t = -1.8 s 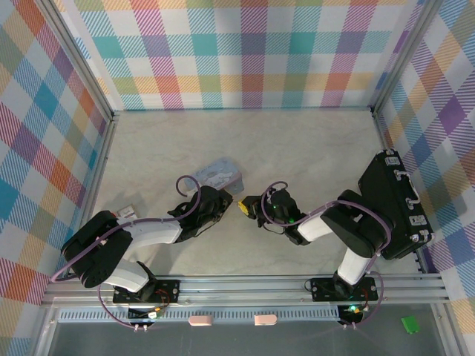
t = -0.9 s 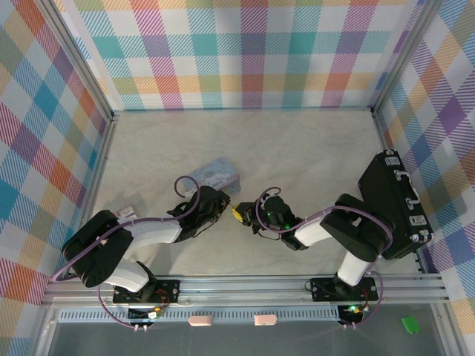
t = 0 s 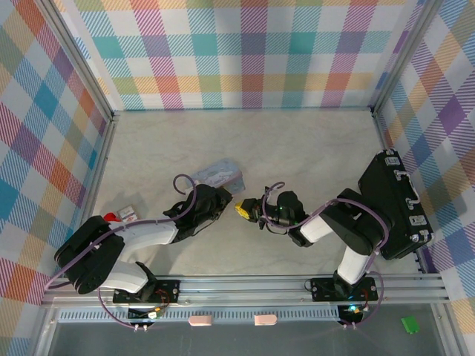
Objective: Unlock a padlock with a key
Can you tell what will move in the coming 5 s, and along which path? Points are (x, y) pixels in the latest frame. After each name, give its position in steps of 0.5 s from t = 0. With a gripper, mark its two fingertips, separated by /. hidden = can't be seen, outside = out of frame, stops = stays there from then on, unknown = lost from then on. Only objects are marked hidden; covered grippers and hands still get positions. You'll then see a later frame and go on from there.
light blue cartoon tin box: (217, 181) (218, 182) (220, 182) (219, 181) (219, 181) (224, 182) (229, 185) stops
robot's right gripper: (238, 203)/(238, 203) (240, 201)/(240, 201) (240, 198)/(240, 198) (239, 196)/(239, 196) (236, 197)/(236, 197) (236, 193)/(238, 198) (248, 194)/(257, 198) (242, 221)/(250, 210) (240, 214)/(246, 205) (243, 209)/(245, 205) (244, 207)/(244, 207)

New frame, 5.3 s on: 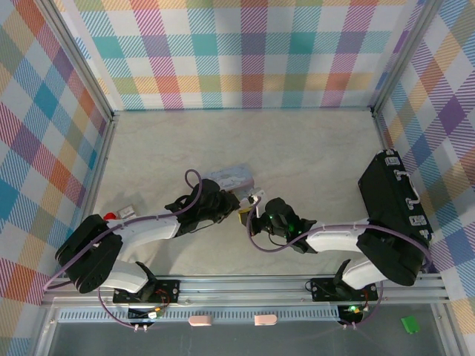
light blue cartoon tin box: (229, 186) (227, 188) (226, 189) (226, 189) (229, 189) (240, 188) (243, 188) (243, 188) (243, 188) (242, 187) (240, 186)
small black padlock: (235, 205) (235, 210) (234, 215) (234, 217) (234, 217) (239, 212) (243, 214) (243, 214) (243, 214) hidden hidden
small silver key: (240, 212) (238, 218) (236, 225) (235, 226) (231, 225) (232, 218) (237, 220) (237, 220) (237, 220) hidden hidden
robot's left gripper: (237, 200)/(239, 198) (233, 205)/(238, 201) (220, 204)/(233, 197) (197, 190)/(216, 184) (201, 191)/(218, 186) (220, 195)/(235, 188) (213, 197)/(227, 187) stops
robot's right gripper: (242, 210)/(242, 210) (239, 215)/(240, 215) (240, 221)/(240, 221) (240, 222)/(244, 222) (245, 214)/(252, 214) (251, 203)/(258, 206) (253, 207)/(260, 209) (246, 214)/(255, 216) (245, 214)/(254, 215) (243, 211)/(251, 212) (241, 206)/(245, 207)

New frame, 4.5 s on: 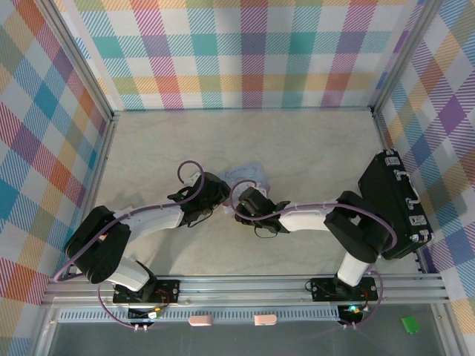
small black padlock: hidden hidden (245, 210) (247, 207) hidden hidden hidden hidden (304, 214) stops
small silver key: hidden hidden (240, 217) (241, 214) hidden hidden hidden hidden (304, 222) stops
robot's left gripper: (212, 197)/(226, 187) (211, 197)/(225, 187) (211, 196)/(224, 187) (211, 196)/(224, 187) (211, 197)/(225, 187) (201, 187)/(221, 180) (164, 194)/(190, 192) (158, 201)/(185, 200) (158, 200)/(185, 199) (157, 201)/(184, 200) (154, 200)/(181, 198)
robot's right gripper: (243, 211)/(251, 212) (241, 206)/(245, 207) (248, 208)/(250, 209) (249, 205)/(250, 206) (253, 201)/(254, 203) (273, 195)/(275, 196) (299, 195)/(301, 195) (311, 207)/(314, 207) (309, 212)/(312, 212) (306, 217)/(312, 216) (306, 206)/(315, 205)

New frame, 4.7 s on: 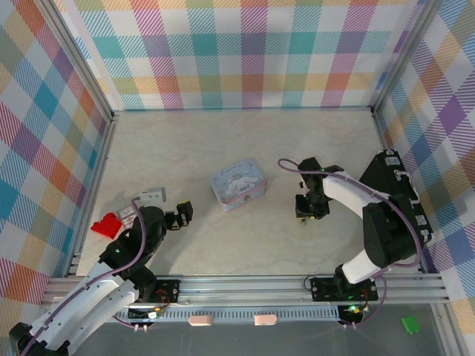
robot's left gripper: (156, 201)/(184, 200) (147, 201)/(176, 197) (126, 185)/(156, 174) (124, 183)/(150, 174) (142, 174)/(168, 170) stops
robot's right gripper: (306, 216)/(314, 216) (308, 190)/(319, 190) (305, 178)/(327, 178) (308, 179)/(334, 180) (315, 180)/(341, 181) (314, 180)/(340, 179) (315, 176)/(341, 174) (315, 176)/(340, 174) (317, 171)/(342, 170) stops

